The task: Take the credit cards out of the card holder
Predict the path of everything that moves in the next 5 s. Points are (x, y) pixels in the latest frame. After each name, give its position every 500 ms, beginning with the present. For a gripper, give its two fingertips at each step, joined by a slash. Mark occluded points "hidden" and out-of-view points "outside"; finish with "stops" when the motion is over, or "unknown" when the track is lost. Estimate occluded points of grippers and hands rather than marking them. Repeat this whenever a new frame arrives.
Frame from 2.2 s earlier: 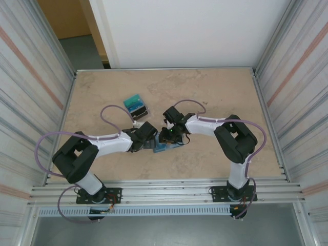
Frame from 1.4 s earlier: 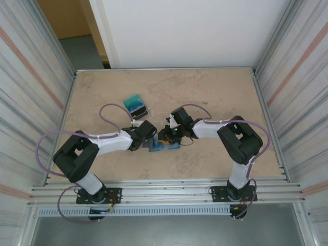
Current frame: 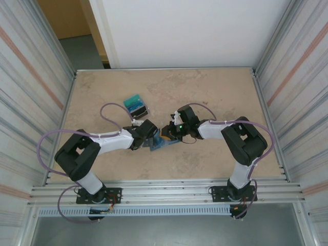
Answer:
blue credit card: (159, 139) (161, 137) (165, 132) (166, 122) (158, 111) (154, 108) (142, 103) (139, 98) (137, 103) (137, 104) (136, 105)
robot's left gripper: (131, 139)/(149, 138) (131, 139)/(149, 138) (132, 139)/(149, 138) (138, 127)/(154, 123) (150, 114)/(158, 111) (156, 109)/(156, 109) (140, 103)/(140, 103) (139, 95)/(139, 95) (135, 99)/(135, 99) (137, 101)/(137, 101) (136, 104)/(136, 104)
robot's right gripper: (160, 135)/(161, 136) (165, 135)/(165, 135) (171, 131)/(171, 131) (170, 121)/(170, 121) (163, 110)/(163, 111) (162, 111)/(162, 112) (165, 118)/(170, 121) (169, 124)/(177, 126) (172, 126)/(181, 128) stops

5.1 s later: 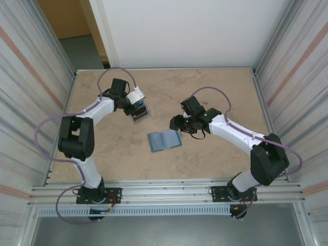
robot's left gripper: (136, 104)/(136, 104) (134, 102)/(136, 105) (120, 92)/(135, 102) (112, 117)/(130, 119) (113, 131)/(131, 129) (112, 132)/(130, 129) (113, 132)/(131, 130) (113, 132)/(131, 130) (113, 131)/(131, 128) (124, 129)/(143, 130) (132, 134)/(150, 137)
robot's right gripper: (172, 126)/(181, 128) (171, 127)/(179, 129) (162, 136)/(169, 135) (156, 143)/(164, 141) (153, 145)/(162, 141) (152, 147)/(162, 143) (153, 145)/(160, 143) (157, 142)/(162, 141) (162, 138)/(168, 137) (174, 137)/(179, 136) (176, 125)/(181, 124)

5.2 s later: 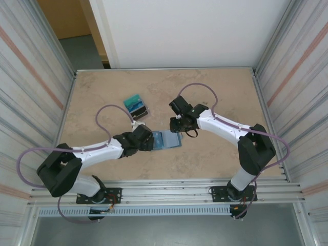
robot's right gripper: (173, 128)/(178, 127) (165, 137)/(170, 137) (161, 138)/(166, 138) (159, 140)/(164, 140) (158, 141)/(164, 141) (158, 141)/(164, 141) (158, 140)/(163, 141) (157, 139)/(161, 140) (157, 138)/(159, 139) (156, 137)/(159, 138) (159, 136)/(161, 137)

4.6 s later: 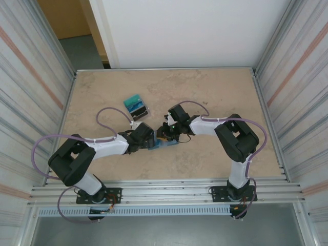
robot's right gripper: (156, 137)/(159, 138) (160, 136)/(161, 137) (161, 134)/(162, 135) (161, 135)/(163, 136) (161, 137)/(162, 137) (160, 137)/(161, 137) (161, 137)/(161, 137) (164, 138)/(165, 138) (165, 137)/(165, 137) (163, 136)/(163, 136) (159, 135)/(160, 136)

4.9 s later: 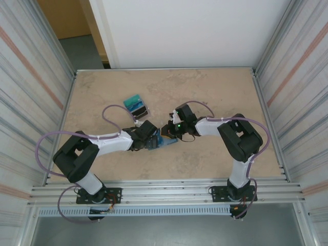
blue credit card: (159, 137) (160, 137) (164, 134) (167, 130) (167, 129) (167, 130) (167, 132) (165, 128) (162, 120) (160, 114) (161, 115)
robot's left gripper: (136, 140)/(154, 140) (136, 140)/(154, 140) (136, 141)/(154, 140) (137, 129)/(155, 128) (138, 112)/(154, 116) (157, 116)/(163, 125) (164, 125)/(165, 128) (163, 128)/(163, 128) (156, 117)/(156, 117) (154, 111)/(154, 112) (147, 108)/(153, 112)
robot's right gripper: (160, 134)/(161, 135) (159, 137)/(159, 137) (166, 134)/(166, 134) (168, 128)/(168, 128) (170, 127)/(170, 127) (169, 130)/(169, 130) (168, 132)/(168, 132) (169, 127)/(172, 122) (170, 118)/(174, 115) (162, 115)/(163, 114) (164, 114)/(164, 114)

